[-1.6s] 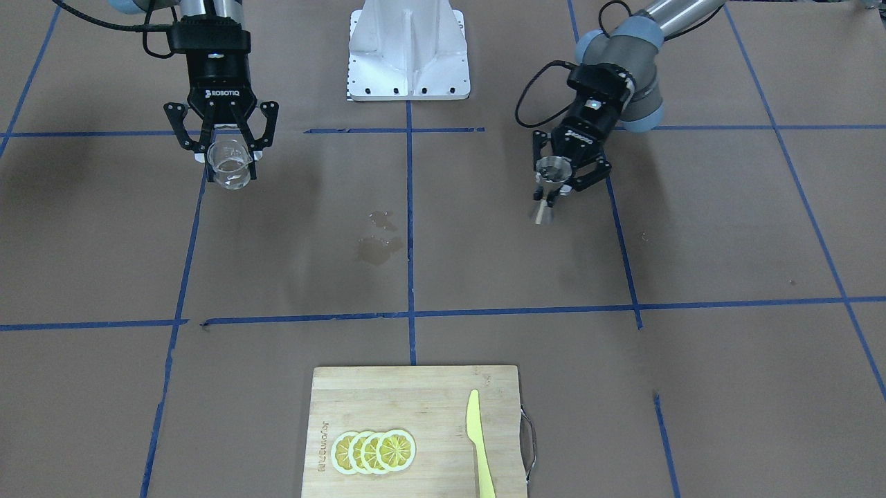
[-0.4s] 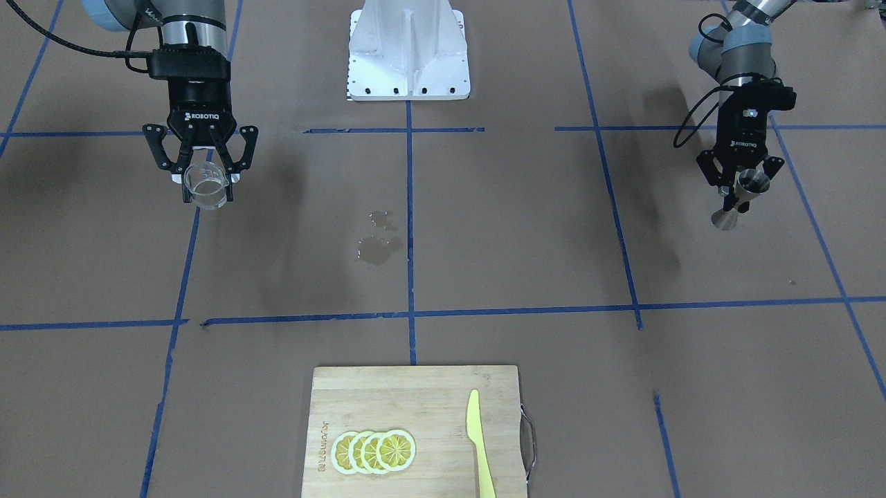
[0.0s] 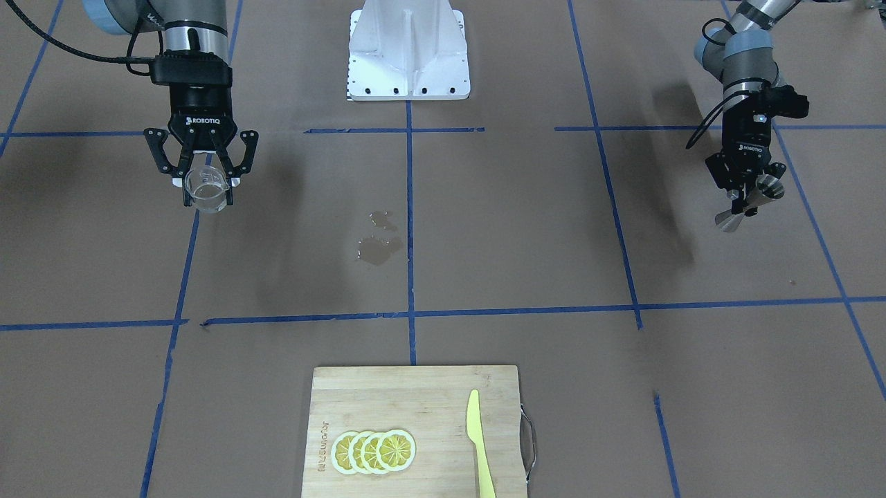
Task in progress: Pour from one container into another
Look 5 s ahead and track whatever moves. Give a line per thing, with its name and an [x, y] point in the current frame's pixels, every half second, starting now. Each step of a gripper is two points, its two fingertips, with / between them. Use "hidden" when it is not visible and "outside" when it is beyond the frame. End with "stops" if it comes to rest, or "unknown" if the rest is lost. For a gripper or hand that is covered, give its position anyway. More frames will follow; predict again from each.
steel double-cone jigger: [749, 205] [742, 209] [735, 213] [726, 213] [718, 212] [714, 212] stops
robot's left gripper: [750, 216]/[739, 214] [753, 220]/[742, 219] [739, 226]/[728, 225] [726, 225]/[716, 224] [718, 223]/[708, 222] [715, 223]/[705, 221] [713, 223]/[702, 221] [712, 222]/[697, 220] [727, 218]/[686, 212] [730, 208]/[686, 199] [768, 184]/[724, 174]

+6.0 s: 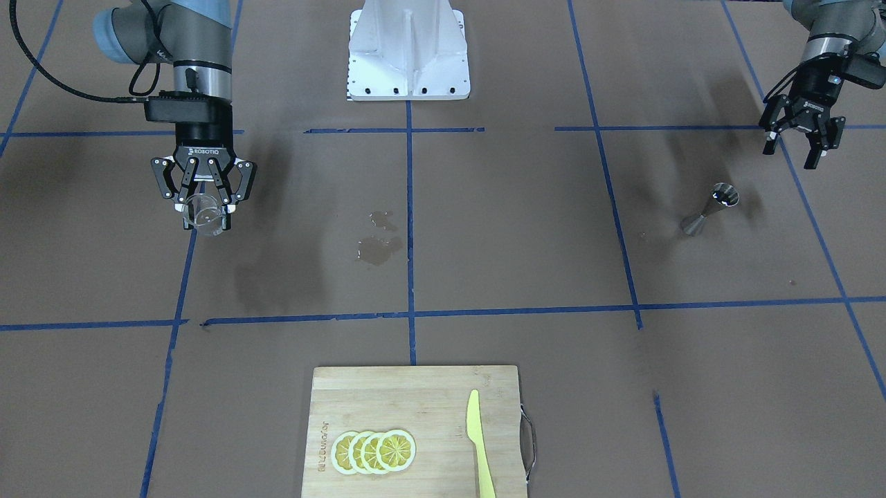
robot's left gripper: [807, 170]/[768, 157] [830, 219]/[786, 211] outside/[835, 248] outside/[845, 234] outside/[845, 227] outside/[844, 219] outside/[845, 217] outside/[844, 202] stops
robot's right gripper: [224, 232]/[191, 232] [228, 225]/[198, 224] [233, 230]/[205, 230] [225, 236]/[198, 236] [222, 239]/[196, 239] [222, 238]/[194, 239] [225, 236]/[191, 237] [232, 226]/[185, 228] [227, 210]/[179, 213] [214, 183]/[166, 190] [166, 176]/[117, 185]

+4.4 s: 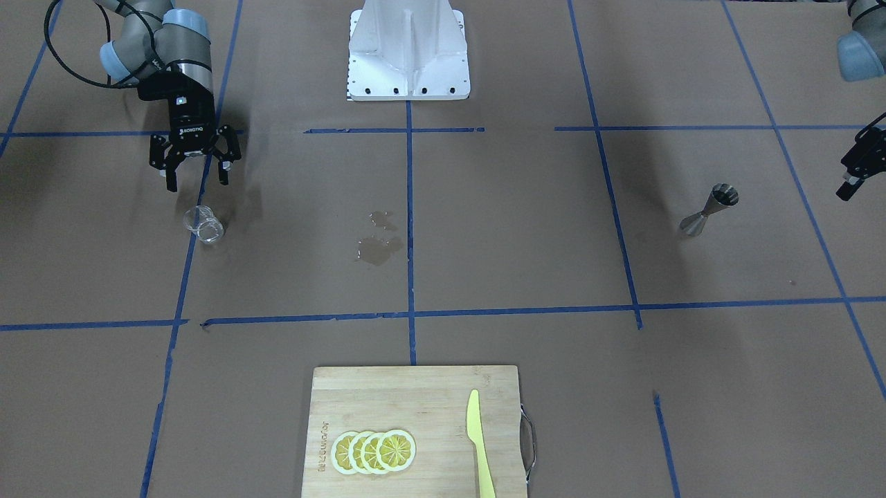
robot's left gripper: outside/[843, 199] outside/[844, 201] outside/[862, 215] outside outside outside outside outside outside/[868, 200] outside/[874, 195] outside
robot's right gripper: [221, 188]/[174, 194] [176, 176]/[127, 184] [140, 191]/[89, 199] [98, 220]/[41, 226] [8, 254]/outside outside outside outside outside outside outside

